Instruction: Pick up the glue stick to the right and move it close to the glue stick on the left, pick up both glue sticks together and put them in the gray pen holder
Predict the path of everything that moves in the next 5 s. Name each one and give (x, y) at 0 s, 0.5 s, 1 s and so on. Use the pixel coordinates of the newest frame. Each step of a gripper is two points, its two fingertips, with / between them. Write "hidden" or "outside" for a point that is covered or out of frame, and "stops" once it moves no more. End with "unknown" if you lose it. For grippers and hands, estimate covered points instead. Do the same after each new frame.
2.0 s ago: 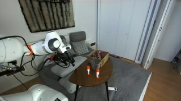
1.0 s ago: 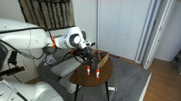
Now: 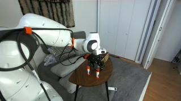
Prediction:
white glue stick with orange cap: (98, 73) (97, 73) (95, 73) (93, 73) (91, 73) stops
gripper: (101, 70)/(94, 67) (100, 72)/(96, 70) (97, 72)/(94, 71) (94, 71)/(92, 70) (93, 72)/(91, 70) (92, 72)/(90, 70) (94, 72)/(89, 70) (95, 72)/(89, 68) (96, 71)/(89, 67) (96, 70)/(89, 66) (92, 70)/(86, 66)

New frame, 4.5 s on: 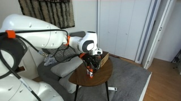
gripper: (95, 70)/(89, 66) (92, 70)/(86, 66) (91, 69)/(86, 65) (92, 70)/(87, 66) (92, 70)/(87, 66) (92, 70)/(87, 65) (92, 70)/(87, 65) (92, 70)/(87, 66) (92, 72)/(87, 67) (93, 72)/(87, 68) (93, 73)/(88, 69)

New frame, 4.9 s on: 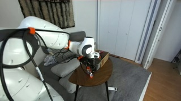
white glue stick with orange cap: (91, 73) (91, 73) (91, 73) (91, 73) (91, 73) (91, 73) (91, 73) (90, 73) (91, 72) (91, 71) (92, 68)
white glue stick with orange cap: (88, 70) (88, 70) (88, 70) (88, 70) (88, 70) (88, 70) (89, 71) (89, 71) (89, 71) (89, 70) (90, 67)
gripper: (93, 73)/(88, 69) (93, 73)/(88, 69) (93, 73)/(88, 70) (93, 73)/(88, 70) (93, 73)/(88, 70) (92, 73)/(88, 70) (92, 73)/(88, 70) (92, 73)/(89, 70) (92, 73)/(89, 70) (92, 72)/(89, 69) (93, 68)/(89, 66)

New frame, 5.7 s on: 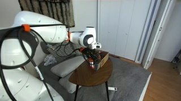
white glue stick with orange cap: (92, 64) (94, 57) (95, 56) (96, 58) (97, 59) (97, 61) (96, 63) (95, 64) stops
white glue stick with orange cap: (90, 63) (92, 56) (93, 55) (94, 57) (95, 59) (95, 60) (94, 63) (93, 64) (93, 64) (92, 65) (91, 65)
gripper: (94, 64)/(91, 62) (96, 57)/(92, 55) (96, 56)/(92, 55) (99, 58)/(94, 57) (100, 59)/(95, 58) (99, 61)/(95, 59) (98, 63)/(93, 61) (97, 64)/(92, 62) (98, 63)/(92, 61) (99, 60)/(92, 58) (99, 58)/(92, 56)

